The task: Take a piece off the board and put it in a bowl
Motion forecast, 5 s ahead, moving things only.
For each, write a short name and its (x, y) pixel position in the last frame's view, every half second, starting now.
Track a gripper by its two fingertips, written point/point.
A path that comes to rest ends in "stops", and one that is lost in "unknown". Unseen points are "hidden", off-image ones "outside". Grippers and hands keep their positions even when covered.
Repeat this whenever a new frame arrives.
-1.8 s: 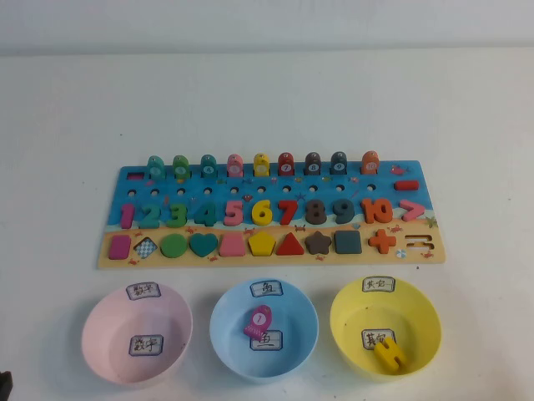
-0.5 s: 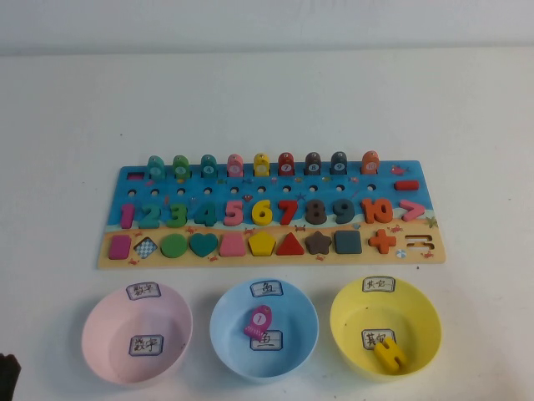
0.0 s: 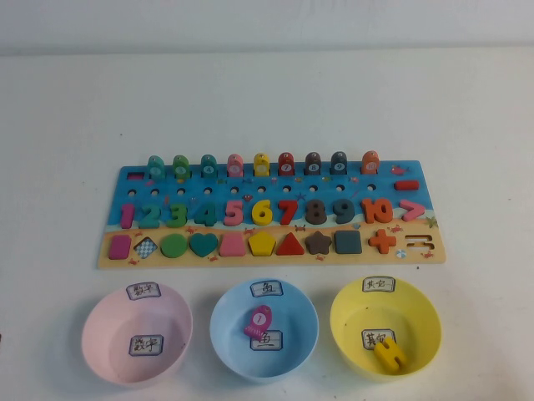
robot's left gripper: outside (7, 287)/(7, 287) (76, 230)/(76, 230) (104, 225)/(104, 225) (106, 226)/(107, 226) (106, 229)/(129, 231) (93, 240)/(115, 242) (112, 235)/(133, 236) (110, 227)/(131, 229) (109, 241)/(130, 243) (107, 240)/(127, 243)

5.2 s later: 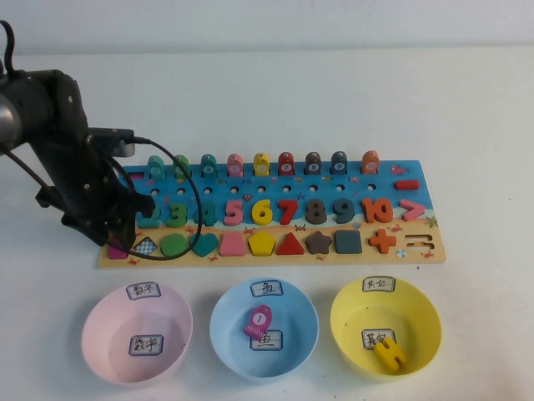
magenta rectangular block: (118, 247) (118, 247) (119, 248) (119, 248) (118, 238) (138, 212) (250, 246) (319, 269) (347, 294) (354, 310) (358, 324)
robot's left gripper: (107, 240)/(128, 243) (113, 242)/(127, 243) (114, 242)/(127, 244) (114, 243)/(128, 245) (112, 233)/(126, 235) (123, 189)/(139, 192) (253, 238)/(267, 248) (328, 254)/(342, 266) (351, 283)/(364, 294) (362, 311)/(375, 324) (364, 310)/(376, 322)

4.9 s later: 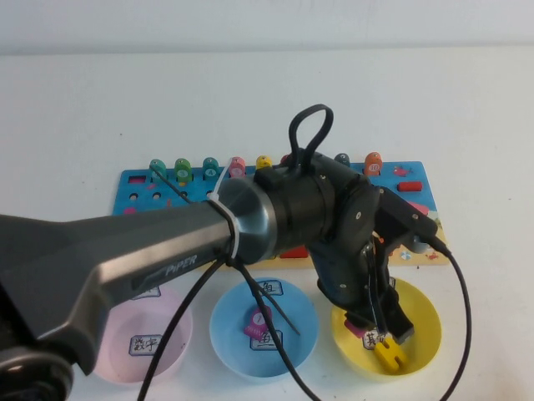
robot's left gripper: (364, 311)/(377, 323) (358, 318)/(370, 331) (359, 313)/(374, 330) (379, 281)/(391, 293) (336, 223)/(336, 223) (215, 251)/(215, 252) (91, 294)/(92, 294) (89, 299)/(89, 300) (120, 310)/(120, 311) outside outside

